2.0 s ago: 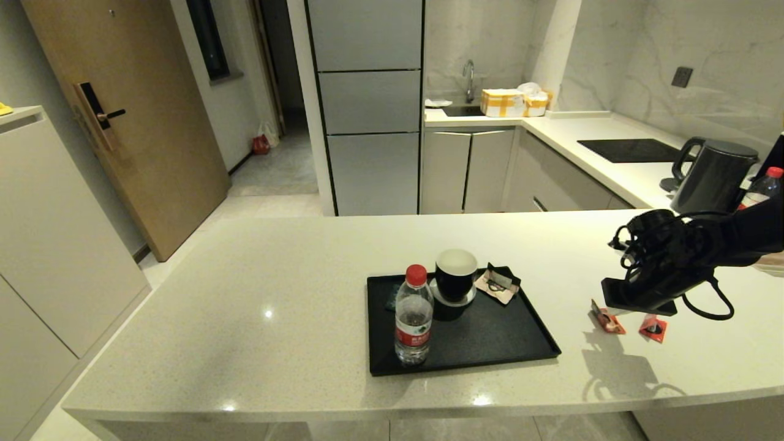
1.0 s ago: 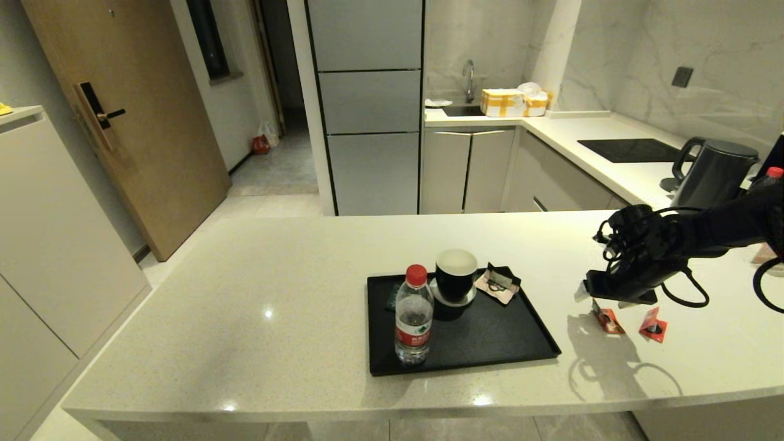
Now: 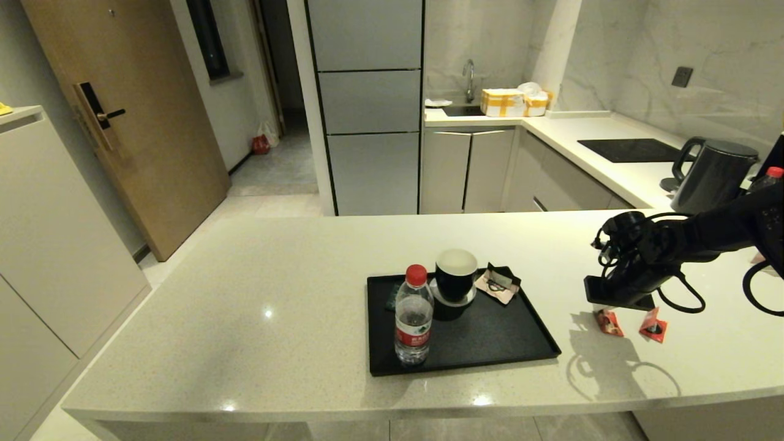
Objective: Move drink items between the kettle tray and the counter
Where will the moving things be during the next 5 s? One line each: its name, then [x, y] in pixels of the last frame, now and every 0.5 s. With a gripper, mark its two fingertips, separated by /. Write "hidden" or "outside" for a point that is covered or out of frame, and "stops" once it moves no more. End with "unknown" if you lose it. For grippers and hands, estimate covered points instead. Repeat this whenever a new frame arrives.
red-orange drink sachet: [608, 321] [595, 311] [550, 299] [529, 315] [527, 321] [525, 326] [523, 329] stops
robot's right gripper: [596, 303]/[597, 303] [591, 289]/[592, 289] [535, 276]/[536, 276] [519, 299]/[520, 299] [516, 305]/[518, 305] [516, 307]/[517, 307] [514, 309]/[515, 309] [507, 313]/[523, 313] [503, 302]/[541, 303] [560, 300]/[594, 308] [642, 312]/[643, 313]

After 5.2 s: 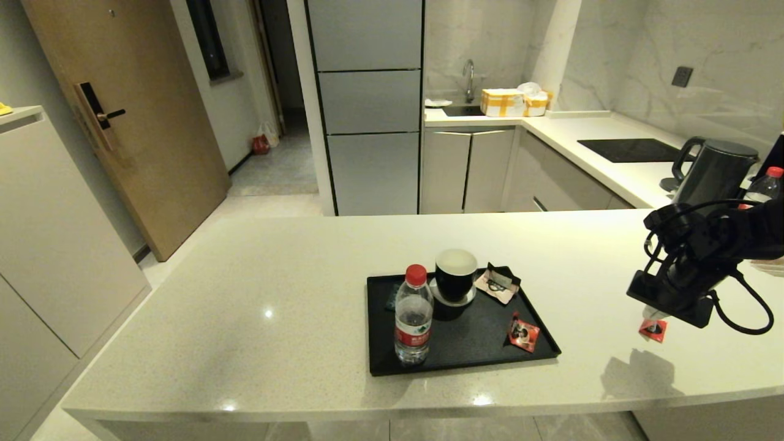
red drink sachet: [653, 326] [653, 326] [653, 326] [653, 326] [654, 327] [654, 325] [644, 312] [596, 306] [534, 308] [507, 322] [484, 335]
robot's right gripper: [644, 310]/[646, 311] [649, 308]/[652, 310] [644, 303]/[681, 323] [629, 298]/[676, 323] [628, 303]/[667, 324] [647, 315]/[648, 316] [642, 307]/[643, 308] [586, 276]/[587, 276] [514, 300]/[516, 300] [480, 333]/[481, 333] [473, 324]/[475, 324]

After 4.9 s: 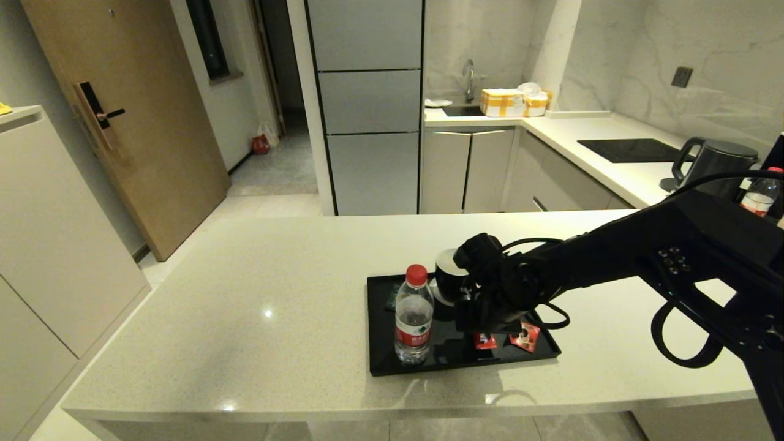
robot's right gripper: [473, 324]/[474, 324] [466, 325]/[486, 325] [469, 313]/[504, 315] [534, 295]/[535, 295] outside outside outside outside outside outside outside

